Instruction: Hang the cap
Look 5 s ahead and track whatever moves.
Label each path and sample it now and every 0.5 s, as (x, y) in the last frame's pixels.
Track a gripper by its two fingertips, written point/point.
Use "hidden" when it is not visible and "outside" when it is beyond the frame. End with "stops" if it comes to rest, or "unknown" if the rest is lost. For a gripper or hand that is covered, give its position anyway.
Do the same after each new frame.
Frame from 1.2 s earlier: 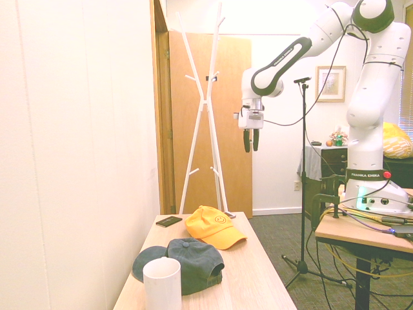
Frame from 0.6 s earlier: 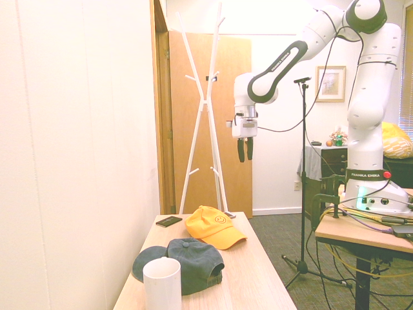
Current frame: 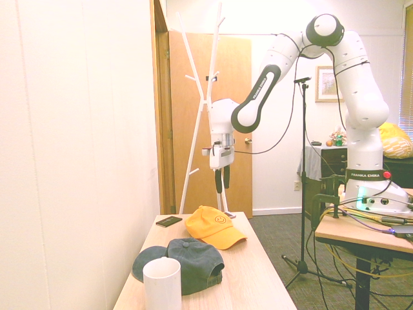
yellow smiley cap: (215, 228) (215, 228) (215, 228) (215, 228) (212, 227) (206, 207) (201, 165) (214, 130) (221, 93) (223, 70) (220, 79)
robot gripper: (219, 192)/(226, 188) (197, 205)/(206, 200) (196, 211)/(204, 206) (196, 213)/(202, 209) (196, 208)/(199, 206) (194, 185)/(196, 184) (195, 141)/(197, 139) (207, 108)/(210, 106) (213, 72)/(216, 70) (216, 50)/(218, 49) (215, 61)/(218, 59)

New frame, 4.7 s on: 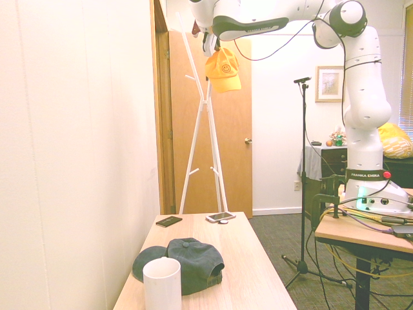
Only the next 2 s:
yellow smiley cap: (223, 70) (218, 86) (217, 98) stops
robot gripper: (217, 50)/(219, 49) (214, 68)/(217, 66) (213, 81)/(216, 75) (210, 86)/(216, 75) (203, 88)/(211, 83)

